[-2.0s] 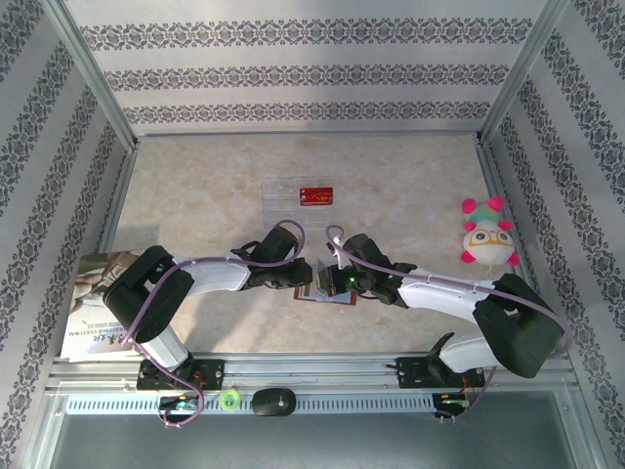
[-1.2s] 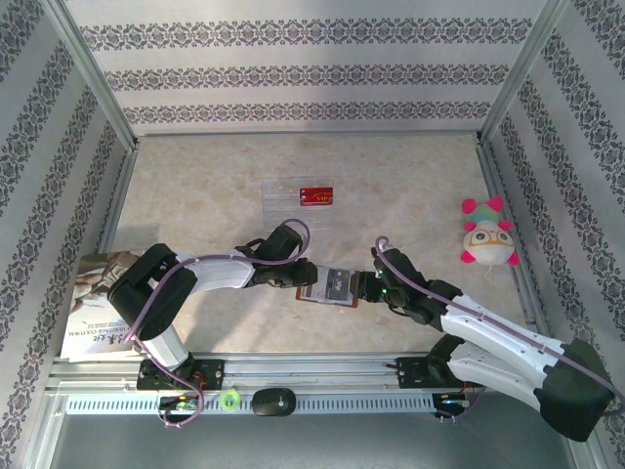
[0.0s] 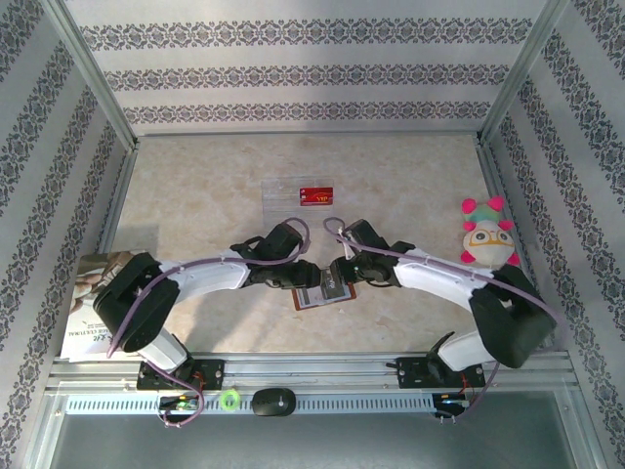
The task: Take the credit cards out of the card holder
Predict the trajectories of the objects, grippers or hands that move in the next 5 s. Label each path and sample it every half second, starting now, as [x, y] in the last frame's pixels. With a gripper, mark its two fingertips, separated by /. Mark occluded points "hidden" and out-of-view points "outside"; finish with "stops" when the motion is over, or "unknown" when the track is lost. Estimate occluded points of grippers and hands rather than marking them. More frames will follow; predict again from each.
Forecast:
black VIP card: [332, 283] [326, 283] [322, 283] [319, 282] [319, 282] [319, 282] [319, 282] [313, 276] [302, 266] [291, 256] [293, 253]
robot's left gripper: [310, 282]/[321, 281] [308, 284]/[317, 284] [304, 276]/[312, 275] [307, 280]/[314, 279] [306, 278]/[313, 276] [308, 282]/[314, 281] [312, 284]/[315, 284] [308, 284]/[308, 284] [289, 272]/[289, 272] [284, 259]/[285, 259] [285, 253]/[285, 253]
robot's right gripper: [330, 268]/[339, 266] [334, 281]/[335, 281] [328, 281]/[328, 281] [327, 280]/[327, 280] [327, 280]/[327, 280] [327, 280]/[327, 280] [326, 280]/[327, 280] [326, 280]/[327, 280] [327, 282]/[330, 281] [309, 252]/[318, 249] [295, 258]/[300, 255]

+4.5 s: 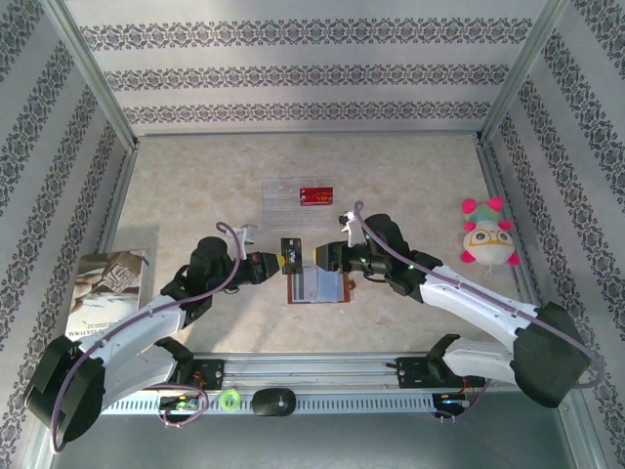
black VIP card: [291, 256] [293, 253] [294, 249] [299, 232] [305, 210] hidden hidden hidden hidden hidden [279, 193]
robot's left gripper: [284, 260]/[285, 260] [285, 253]/[285, 253] [287, 253]/[288, 253] [275, 254]/[287, 251] [251, 252]/[269, 241] [230, 260]/[253, 246] [223, 262]/[246, 247] stops
robot's right gripper: [309, 252]/[319, 249] [295, 258]/[300, 255] [298, 249]/[301, 248] [302, 236]/[302, 236] [307, 198]/[307, 198] [283, 196]/[283, 195] [275, 189]/[275, 188] [274, 187]/[274, 186] [277, 183]/[277, 183] [279, 190]/[279, 189] [265, 172]/[269, 160]

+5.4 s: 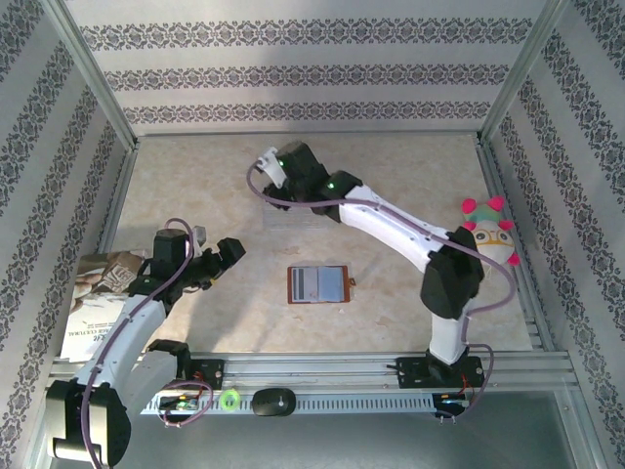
brown card holder: [318, 284] [318, 284] [318, 284] [318, 284] [316, 284] [314, 283] [309, 284] [307, 283] stops
robot's left gripper: [226, 267]/[245, 249] [231, 274]/[247, 256] [239, 277]/[254, 262] [245, 279]/[262, 264] [250, 280]/[268, 266] [276, 274]/[288, 268] [293, 273]/[299, 270] [297, 273]/[298, 273] [295, 272]/[295, 272] [307, 271]/[315, 267] [313, 269]/[323, 264]
robot's right gripper: [264, 184]/[274, 173] [291, 281]/[302, 272] [298, 284]/[308, 277] [297, 285]/[305, 278] [297, 281]/[297, 281] [299, 277]/[299, 277] [297, 277]/[297, 277] [295, 275]/[302, 272] [324, 279]/[328, 278] [322, 275]/[326, 274] [328, 262]/[333, 261]

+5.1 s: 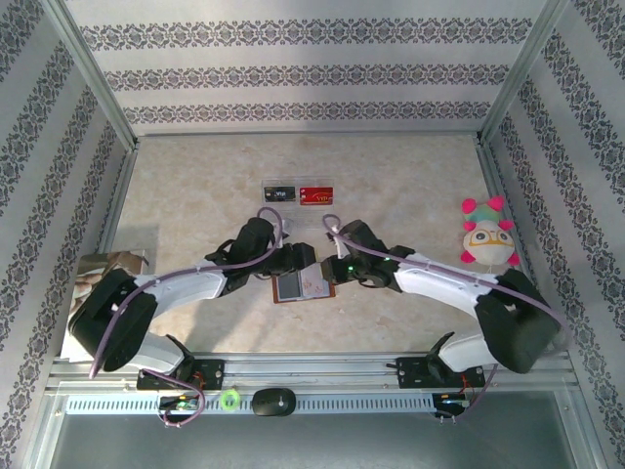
pale pink card: [312, 280] [312, 280] [311, 280] [311, 280] [313, 281] [315, 283] [316, 283] [313, 283] [308, 283] [303, 282] [296, 282]
robot's left gripper: [310, 262]/[320, 257] [304, 271]/[313, 267] [294, 279]/[303, 277] [296, 278]/[303, 276] [298, 276]/[304, 274] [300, 272]/[307, 270] [307, 271]/[313, 269] [305, 276]/[311, 274] [308, 278]/[308, 278] [302, 277]/[302, 277] [289, 274]/[290, 274]
robot's right gripper: [318, 266]/[322, 265] [313, 275]/[313, 275] [309, 273]/[309, 273] [308, 273]/[309, 273] [310, 277]/[316, 277] [318, 276]/[323, 275] [322, 280]/[322, 280] [320, 279]/[320, 279] [318, 279]/[318, 279] stops

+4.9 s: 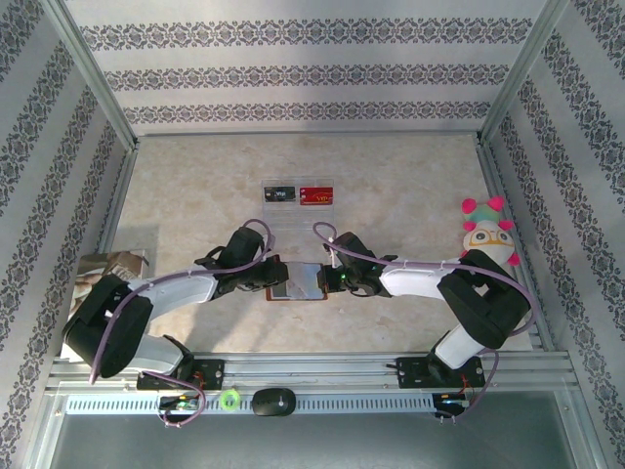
pale pink card: [297, 280] [295, 285] [295, 286] [294, 286] [291, 285] [287, 285] [284, 285] [282, 285] [281, 285] [272, 285] [282, 256]
robot's left gripper: [290, 274]/[290, 274] [291, 279]/[291, 279] [287, 284]/[291, 282] [288, 282]/[288, 282] [282, 281]/[282, 281] [279, 281]/[279, 281] [275, 284]/[279, 281] [277, 285]/[281, 283] [276, 284]/[276, 284] [267, 282]/[267, 282] [276, 257]/[276, 257]
robot's right gripper: [315, 277]/[315, 277] [310, 278]/[313, 277] [297, 283]/[298, 283] [297, 283]/[298, 283] [297, 282]/[298, 282] [299, 282]/[300, 282] [300, 282]/[300, 281] [299, 282]/[300, 281] [300, 282]/[300, 281] [306, 278]/[309, 277] [299, 251]/[307, 249]

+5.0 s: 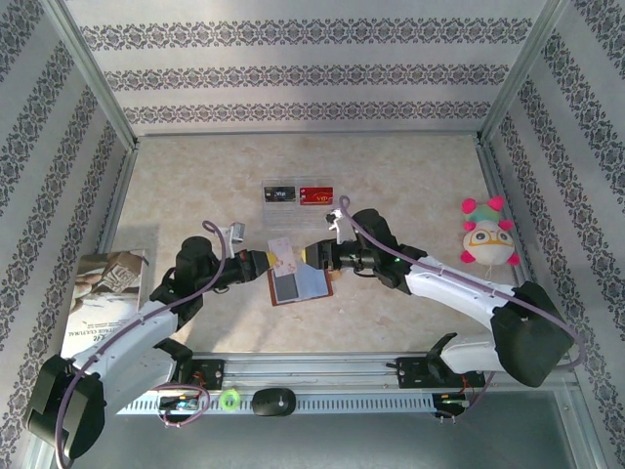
pale pink card: [282, 256] [284, 246] [287, 237] [294, 197] hidden hidden hidden hidden [280, 219] stops
robot's left gripper: [276, 258]/[276, 258] [277, 248]/[277, 248] [275, 251]/[281, 250] [246, 247]/[266, 236] [216, 254]/[241, 240] [210, 256]/[236, 242] [209, 256]/[235, 242] [210, 258]/[236, 243] [211, 263]/[236, 248] [215, 271]/[238, 255] [219, 276]/[241, 259]
robot's right gripper: [299, 251]/[307, 248] [287, 250]/[291, 247] [289, 245]/[289, 245] [295, 194]/[296, 194] [285, 208]/[285, 208] [279, 208]/[279, 207] [276, 211]/[276, 210] [274, 211]/[275, 203] [267, 181]/[273, 170] [281, 268]/[289, 258] [273, 291]/[281, 281]

